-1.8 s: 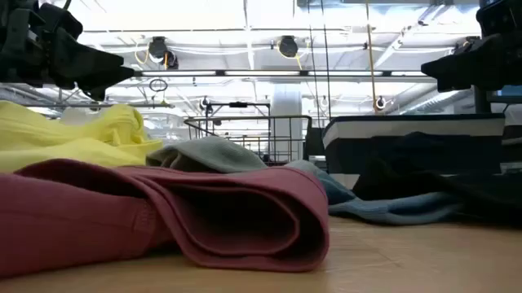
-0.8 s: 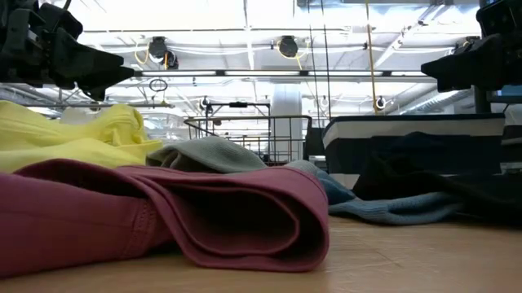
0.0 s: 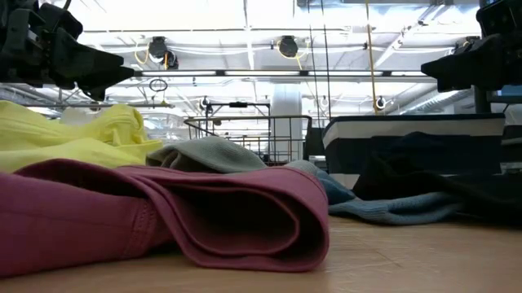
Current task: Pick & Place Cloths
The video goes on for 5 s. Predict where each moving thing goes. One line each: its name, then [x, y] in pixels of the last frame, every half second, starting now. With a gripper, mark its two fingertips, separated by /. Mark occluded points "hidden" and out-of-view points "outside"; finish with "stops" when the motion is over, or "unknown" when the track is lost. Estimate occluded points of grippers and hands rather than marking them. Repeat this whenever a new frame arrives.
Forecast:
black sock: [440, 189] [440, 189] [440, 189] [440, 189] [440, 189] [440, 189] [440, 189] [440, 189] [440, 189] [430, 171] [399, 134]
robot's left gripper: [133, 71]/[122, 61] [133, 71]/[122, 61] [133, 71]/[122, 61] [134, 71]/[123, 62] [134, 65]/[123, 49] [115, 30]/[92, 6] [113, 44]/[89, 21] [112, 55]/[90, 32] [114, 54]/[91, 31] [114, 43]/[91, 20] [121, 21]/[101, 0]
robot's right gripper: [418, 83]/[418, 83] [418, 83]/[418, 83] [418, 82]/[418, 82] [423, 80]/[423, 80] [433, 50]/[432, 50] [408, 39]/[407, 39] [381, 106]/[368, 106] [417, 172]/[389, 166] [410, 204]/[385, 191] [398, 206]/[395, 204] [330, 75]/[330, 75]

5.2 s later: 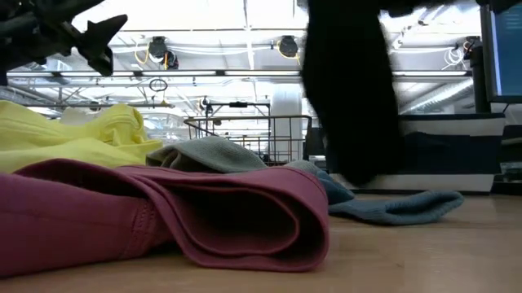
black sock: [351, 88] [312, 45] [301, 26] [310, 24] [312, 30] [313, 31] [308, 47] [306, 43] [311, 41] [290, 55] [274, 69]
robot's left gripper: [125, 14]/outside outside outside outside outside outside outside outside outside [297, 12]/outside [288, 18]/[288, 16]
robot's right gripper: [312, 4]/[312, 4] outside outside outside outside outside outside outside outside outside outside

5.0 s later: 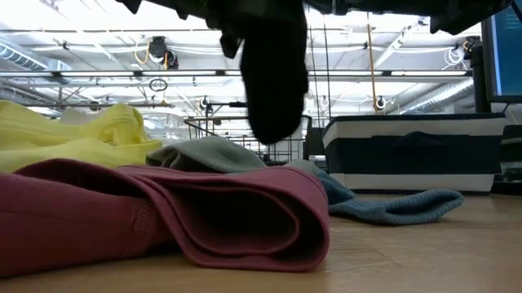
black sock: [274, 69] [224, 37] [178, 35] [162, 62] [156, 94] [159, 98] [159, 98] [158, 100] [153, 111] [149, 127] [148, 132]
robot's left gripper: [288, 18]/[288, 16] outside outside [172, 45]/[172, 45] [170, 78]/[170, 78] [173, 87]/[173, 87] [174, 88]/[174, 88] [174, 88]/[174, 88] [159, 100]/[159, 100] [149, 126]/[149, 126] [145, 131]/[146, 132]
robot's right gripper: outside [279, 37]/[278, 38] [301, 55]/[294, 54] [307, 63]/[299, 61] stops

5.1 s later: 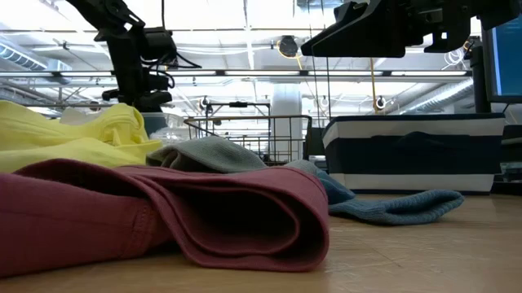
black sock: [148, 133] [148, 151] hidden hidden hidden hidden hidden hidden hidden hidden hidden
robot's left gripper: [145, 132]/[147, 132] [144, 116]/[157, 117] [164, 61]/[176, 53] [178, 44]/[183, 32] [206, 39]/[202, 27] [195, 52]/[183, 42] [178, 54]/[166, 46] [180, 53]/[168, 45] [180, 52]/[169, 46] [177, 49]/[168, 41] [161, 48]/[150, 37]
robot's right gripper: [307, 63]/[299, 61] [308, 63]/[299, 61] [308, 63]/[299, 61] [308, 63]/[299, 61] [307, 63]/[299, 61] [306, 60]/[298, 58] [297, 32]/[290, 34] [297, 48]/[294, 51] [303, 27]/[296, 33] [318, 74]/[317, 78] [317, 117]/[321, 123]

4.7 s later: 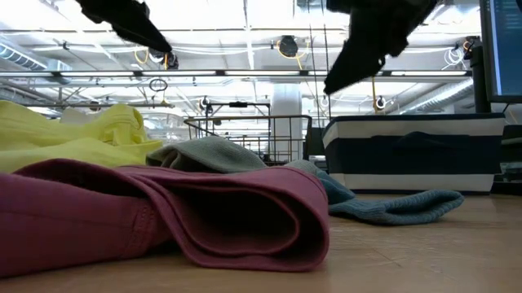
blue sock: [377, 200] [377, 200] [377, 201] [363, 189] [349, 177] [318, 122] [285, 75] [258, 37] [248, 40] [229, 46] [215, 48]
robot's left gripper: [171, 50]/[162, 40] [157, 50]/[145, 38] [153, 43]/[135, 28] [150, 39]/[130, 22] [150, 39]/[130, 22] [160, 19]/outside outside outside [234, 2]/outside [234, 3]/outside [230, 4]/[230, 4]
robot's right gripper: [323, 94]/[324, 100] [310, 134]/[317, 139] [306, 189]/[316, 189] [299, 205]/[309, 206] [307, 196]/[307, 196] [286, 69]/[286, 69] outside outside outside outside outside

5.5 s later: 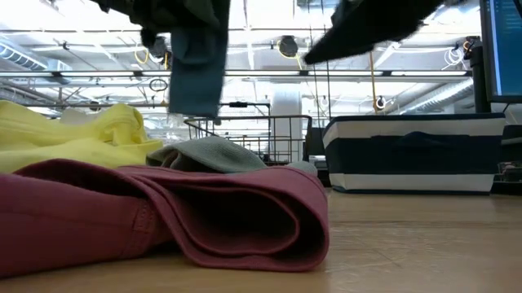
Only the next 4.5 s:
blue sock: [200, 50] [172, 48] [156, 76] [153, 108] [154, 129] [155, 135] [152, 145] stops
robot's left gripper: [204, 23]/[204, 22] [172, 17]/[172, 17] [157, 63]/[157, 63] [157, 106]/[157, 106] [141, 131]/[141, 131] [145, 141]/[145, 141] [134, 139]/[144, 142] [143, 91]/[156, 85] [158, 43]/[161, 27] [162, 29]/[162, 11]
robot's right gripper: [310, 68]/[303, 72] [371, 79]/[357, 83] [384, 76]/[370, 79] [383, 76]/[371, 81] [381, 77]/[370, 81] [381, 76]/[369, 80] [374, 69]/[363, 74] [318, 33]/[306, 40] [306, 73]/[278, 74] [243, 143]/[227, 130]

